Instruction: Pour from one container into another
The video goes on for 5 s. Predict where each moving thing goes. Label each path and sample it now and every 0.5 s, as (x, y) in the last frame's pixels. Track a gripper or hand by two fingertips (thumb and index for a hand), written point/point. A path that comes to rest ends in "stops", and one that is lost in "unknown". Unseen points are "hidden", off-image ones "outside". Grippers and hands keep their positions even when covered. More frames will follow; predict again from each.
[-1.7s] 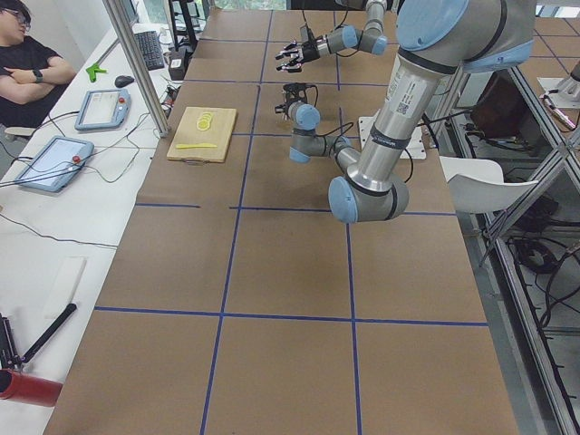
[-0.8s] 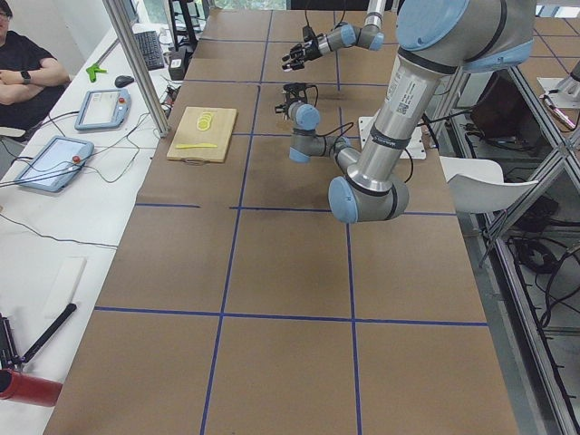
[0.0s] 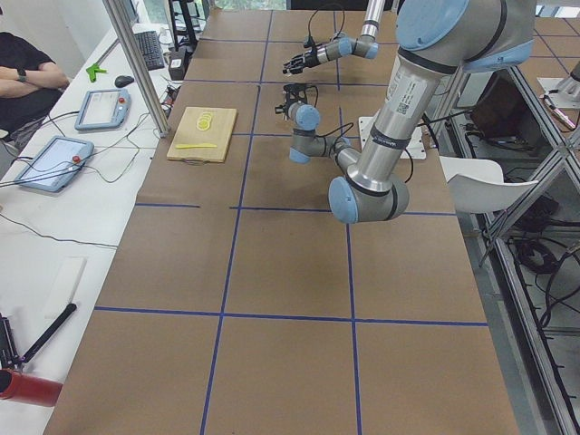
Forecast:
clear glass cup: (287, 69) (290, 71) (293, 74) stops
robot's right gripper: (280, 72)/(281, 67) (284, 77)/(285, 71) (287, 79)/(288, 73) (288, 80)/(289, 74) (289, 81)/(289, 75) (289, 82)/(289, 76) (291, 84)/(291, 73) (291, 83)/(291, 73) (290, 79)/(291, 69) (289, 74)/(289, 64) (280, 72)/(280, 61)

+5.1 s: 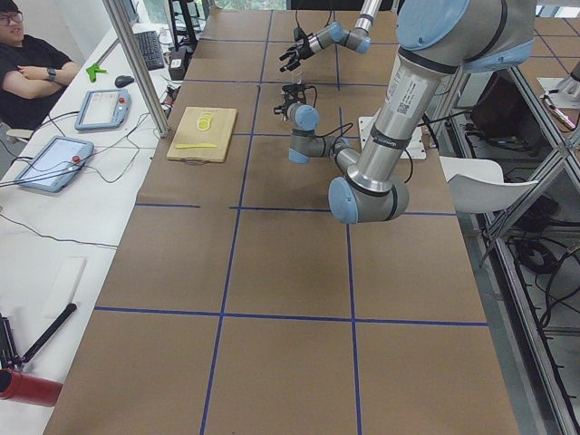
steel jigger: (285, 108) (284, 107) (283, 105) (282, 108) (278, 122) (276, 137) (279, 153) (284, 168) (291, 182) (293, 190) (291, 196)
hand on the right: (21, 66)/(16, 71) (21, 66)/(16, 71) (21, 67)/(16, 71) (21, 67)/(16, 72) (21, 67)/(16, 72) (21, 67)/(16, 72) (21, 67)/(16, 72) (20, 61)/(15, 63) (17, 44)/(11, 39) (21, 37)/(14, 29) (27, 33)/(20, 25)
robot's left gripper: (283, 107)/(288, 107) (283, 106)/(287, 106) (282, 104)/(286, 104) (279, 104)/(284, 104) (276, 113)/(281, 112) (275, 141)/(280, 140) (285, 163)/(290, 161) (278, 174)/(282, 170) (287, 187)/(291, 183) (292, 199)/(295, 195) (290, 205)/(292, 200)
robot's right gripper: (278, 71)/(278, 61) (270, 62)/(269, 52) (268, 39)/(265, 30) (274, 21)/(271, 13) (283, 15)/(279, 7) (285, 13)/(281, 5) stops

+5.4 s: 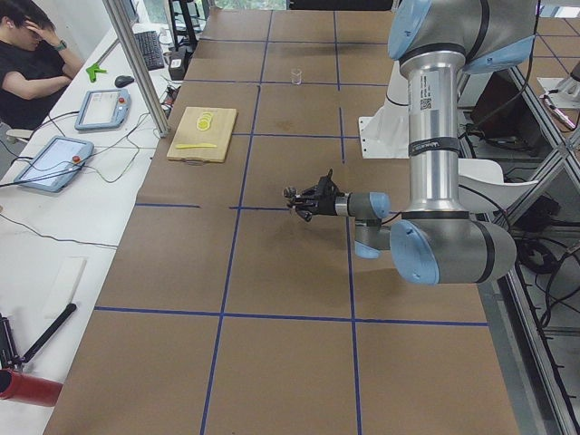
hand on the right: (33, 30)/(25, 22) (43, 22)/(38, 14) (47, 21)/(41, 14) (49, 21)/(43, 15) (49, 21)/(44, 16) (50, 22)/(44, 17) stops
robot's left gripper: (288, 205)/(290, 200) (286, 206)/(288, 202) (285, 207)/(287, 202) (285, 204)/(287, 200) (285, 206)/(287, 202) (286, 208)/(287, 204) (287, 208)/(289, 204) (287, 207)/(289, 203) (287, 211)/(292, 198) (287, 209)/(295, 190) (287, 200)/(295, 180)
robot's right gripper: (289, 10)/(287, 3) (294, 15)/(293, 7) (300, 15)/(298, 7) stops

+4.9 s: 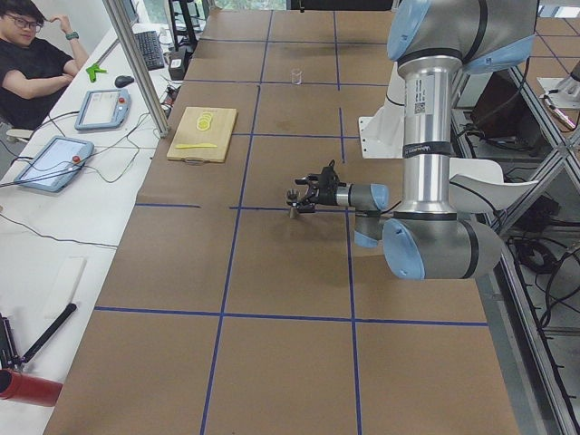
green plastic tool: (95, 71) (95, 71) (95, 71) (95, 71) (95, 71) (94, 71) (92, 71) (89, 70) (84, 67) (78, 65) (70, 60)
hand on the left: outside outside outside outside outside outside outside (86, 66)/(91, 71) (81, 62)/(86, 67) (76, 57)/(80, 63) (68, 51)/(72, 58)
hand on the right: (52, 22)/(44, 19) (51, 22)/(45, 19) (50, 22)/(44, 17) (48, 23)/(43, 15) (45, 21)/(39, 16) (43, 23)/(37, 18) (41, 26)/(35, 20) (39, 29)/(34, 23) (37, 32)/(32, 25) stops
robot's left gripper: (287, 202)/(295, 183) (287, 192)/(296, 174) (284, 184)/(296, 167) (260, 187)/(278, 176) (230, 212)/(253, 201) (201, 250)/(228, 240) (209, 318)/(233, 298) (253, 337)/(268, 307) (270, 328)/(281, 295) (264, 319)/(276, 287) (263, 315)/(275, 283)

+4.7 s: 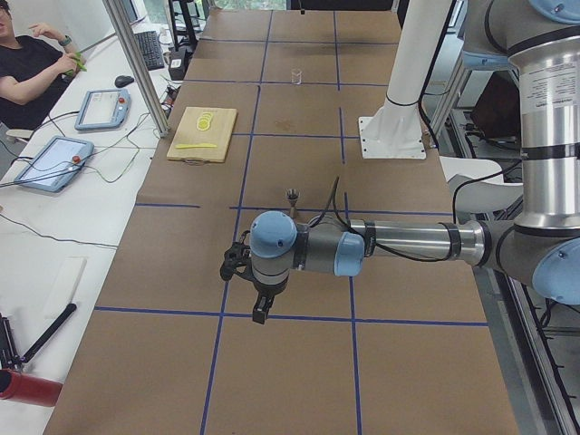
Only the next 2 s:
green plastic tool: (75, 63) (66, 58) (58, 52) (50, 48) (48, 50)
hand on the left: (74, 55)/(78, 62) (64, 48)/(68, 55) (53, 42)/(59, 49) (46, 38)/(54, 45) (54, 48)/(62, 54)
hand on the right: (34, 35)/(29, 28) (36, 35)/(30, 29) (37, 35)/(32, 31) (37, 37)/(31, 34) (31, 44)/(25, 44)

